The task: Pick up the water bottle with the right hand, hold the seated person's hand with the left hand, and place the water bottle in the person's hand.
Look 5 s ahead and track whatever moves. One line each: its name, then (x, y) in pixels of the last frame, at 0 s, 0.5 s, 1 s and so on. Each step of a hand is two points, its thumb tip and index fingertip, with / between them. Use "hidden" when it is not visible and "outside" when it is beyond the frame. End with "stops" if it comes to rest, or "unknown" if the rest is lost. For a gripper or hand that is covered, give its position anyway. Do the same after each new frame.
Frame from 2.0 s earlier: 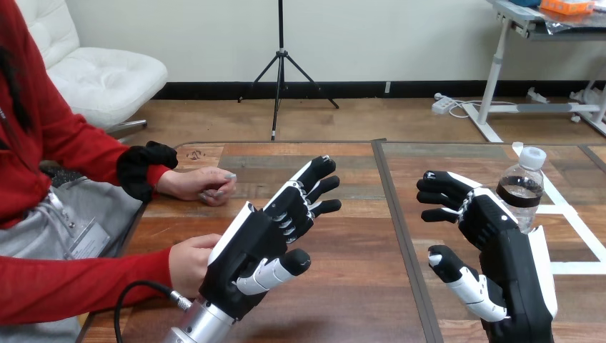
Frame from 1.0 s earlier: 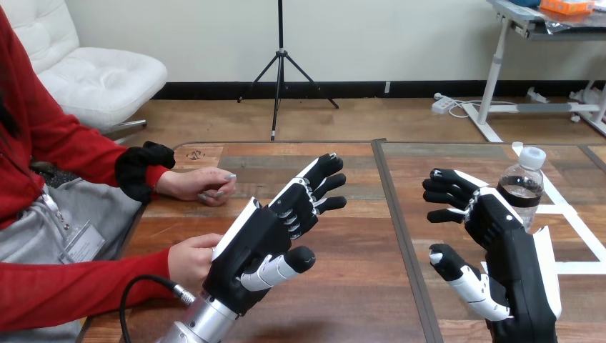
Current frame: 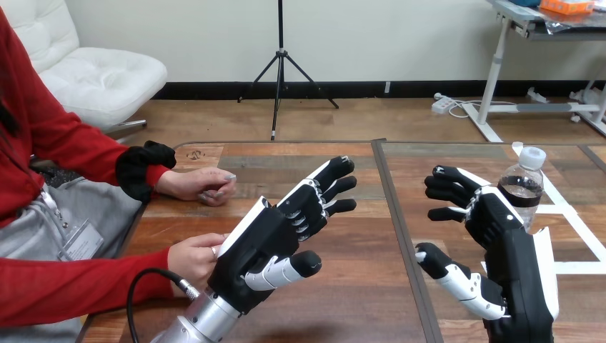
right robot hand: (420, 251)/(436, 171) (450, 244)/(473, 167) (479, 236)/(510, 163) (507, 228)/(544, 161) (529, 219)/(568, 170) (551, 210)/(592, 179) (562, 203)/(605, 184) (557, 198)/(605, 181) (544, 198)/(605, 186) (525, 202)/(588, 192) (513, 204)/(574, 195)

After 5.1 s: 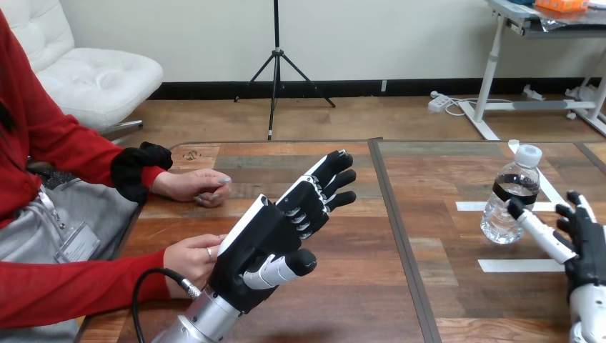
clear water bottle with black band: (512, 196) (512, 196) (512, 196) (512, 196) (510, 195) (508, 194) (502, 192) (493, 191) (482, 191) (460, 198) (454, 203)
left robot hand: (311, 260)/(346, 155) (309, 261)/(345, 154) (308, 263)/(343, 153) (306, 264)/(342, 152) (305, 264)/(339, 150) (303, 264)/(337, 148) (304, 267)/(336, 149) (300, 270)/(332, 148) (294, 272)/(326, 146) (279, 278)/(316, 148) (269, 279)/(309, 145)
right robot hand: (511, 204)/(572, 196) (506, 204)/(567, 195) (501, 205)/(562, 194) (494, 205)/(555, 192) (485, 203)/(546, 189) (476, 200)/(538, 185) (468, 195)/(528, 176) (461, 183)/(519, 162) (459, 182)/(508, 158) (446, 193)/(485, 172) (440, 191)/(475, 182)

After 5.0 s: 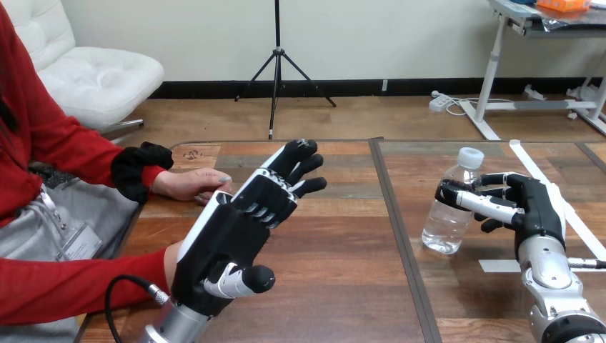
clear water bottle with black band: (454, 203) (453, 200) (447, 195) (443, 191) (440, 195) (435, 190) (428, 179) (420, 186) (414, 203) (409, 214) (402, 204)
left robot hand: (269, 279)/(309, 145) (266, 280)/(305, 146) (266, 280)/(308, 147) (267, 280)/(310, 148) (269, 277)/(309, 147) (280, 278)/(307, 142) (297, 282)/(305, 136) (288, 278)/(280, 127) (267, 251)/(254, 116) (235, 232)/(212, 111) (208, 226)/(191, 103)
right robot hand: (440, 191)/(475, 182) (440, 189)/(475, 182) (435, 184)/(471, 177) (430, 181)/(467, 173) (428, 186)/(464, 176) (422, 183)/(459, 168) (413, 176)/(452, 153) (405, 186)/(442, 156) (398, 204)/(434, 171) (393, 216)/(428, 183) (387, 208)/(422, 171)

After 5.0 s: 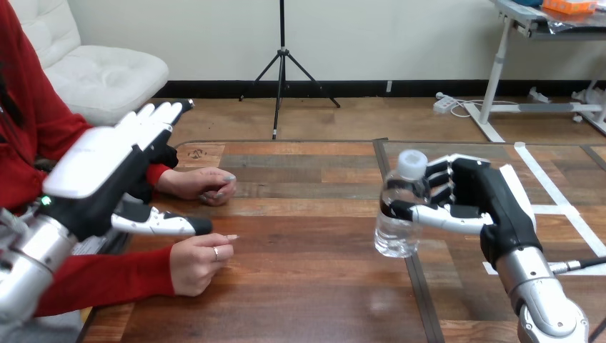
clear water bottle with black band: (402, 204) (391, 189) (390, 189) (391, 189) (393, 178) (394, 173) (395, 172) (396, 168) (399, 165) (402, 155) (407, 152)
left robot hand: (208, 226)/(191, 103) (196, 220)/(193, 100) (186, 237)/(197, 128) (170, 261)/(193, 161) (155, 278)/(180, 184) (141, 285)/(168, 193) (126, 288)/(153, 198) (120, 300)/(151, 210) (128, 315)/(156, 228) (150, 306)/(176, 219) (169, 299)/(184, 224)
right robot hand: (387, 208)/(422, 171) (378, 194)/(412, 148) (376, 195)/(411, 146) (377, 195)/(412, 146) (377, 185)/(415, 134) (378, 179)/(416, 128) (380, 177)/(417, 127) (380, 174)/(419, 124) (383, 171)/(421, 119) (386, 161)/(426, 109) (392, 156)/(431, 104)
human hand (with ring) on the right: (236, 237)/(228, 255) (239, 239)/(229, 256) (238, 239)/(229, 256) (238, 240)/(229, 256) (241, 241)/(231, 258) (245, 245)/(234, 261) (249, 248)/(238, 264) stops

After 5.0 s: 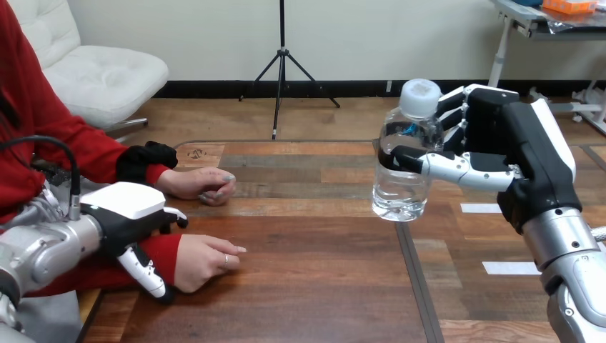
clear water bottle with black band: (407, 152) (407, 152) (406, 148) (405, 143) (404, 142) (403, 142) (403, 142) (403, 143) (400, 148) (392, 161) (381, 176)
left robot hand: (169, 299)/(184, 224) (171, 290)/(183, 223) (171, 286)/(182, 220) (170, 284)/(180, 217) (168, 283)/(179, 216) (173, 283)/(177, 215) (177, 284)/(171, 217) (177, 285)/(166, 220) (172, 286)/(166, 217) (170, 286)/(170, 215) (173, 284)/(173, 215)
right robot hand: (392, 156)/(431, 104) (392, 156)/(431, 104) (391, 153)/(431, 100) (389, 149)/(432, 95) (388, 149)/(431, 94) (387, 149)/(431, 94) (387, 149)/(431, 94) (387, 149)/(430, 94) (385, 153)/(427, 99) (379, 166)/(418, 114) (369, 180)/(404, 132)
human hand (with ring) on the right: (245, 250)/(234, 265) (246, 246)/(236, 261) (246, 243)/(237, 257) (246, 240)/(238, 254) (248, 236)/(240, 251) (253, 235)/(247, 251) (251, 231)/(246, 247) (247, 223)/(241, 239) (245, 216)/(241, 232) stops

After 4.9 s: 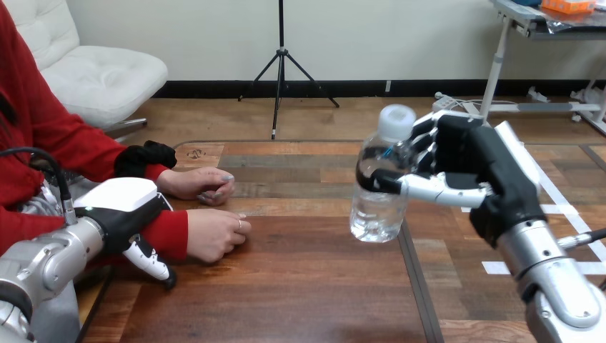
clear water bottle with black band: (383, 175) (372, 179) (361, 183) (353, 188) (351, 193) (345, 195) (338, 197) (314, 201) (288, 203) (279, 200) (275, 196)
left robot hand: (171, 285)/(172, 215) (179, 281)/(178, 215) (187, 278)/(183, 215) (195, 273)/(191, 213) (203, 272)/(198, 213) (209, 272)/(206, 212) (215, 273)/(213, 211) (220, 272)/(220, 209) (221, 271)/(227, 209) (230, 268)/(235, 204) (241, 265)/(244, 197)
right robot hand: (371, 179)/(407, 131) (359, 183)/(393, 135) (347, 188)/(379, 138) (340, 192)/(370, 144) (339, 197)/(366, 152) (333, 199)/(360, 154) (326, 201)/(353, 156) (302, 205)/(329, 159) (275, 209)/(300, 159) (266, 205)/(289, 157) (260, 200)/(283, 153)
human hand (with ring) on the right: (245, 216)/(244, 233) (251, 220)/(249, 238) (258, 224)/(254, 243) (269, 223)/(265, 239) (268, 219)/(282, 243) (275, 217)/(292, 243) (282, 215)/(301, 243) (283, 205)/(309, 244) (274, 207)/(305, 252) (270, 205)/(302, 248) (268, 202)/(301, 241)

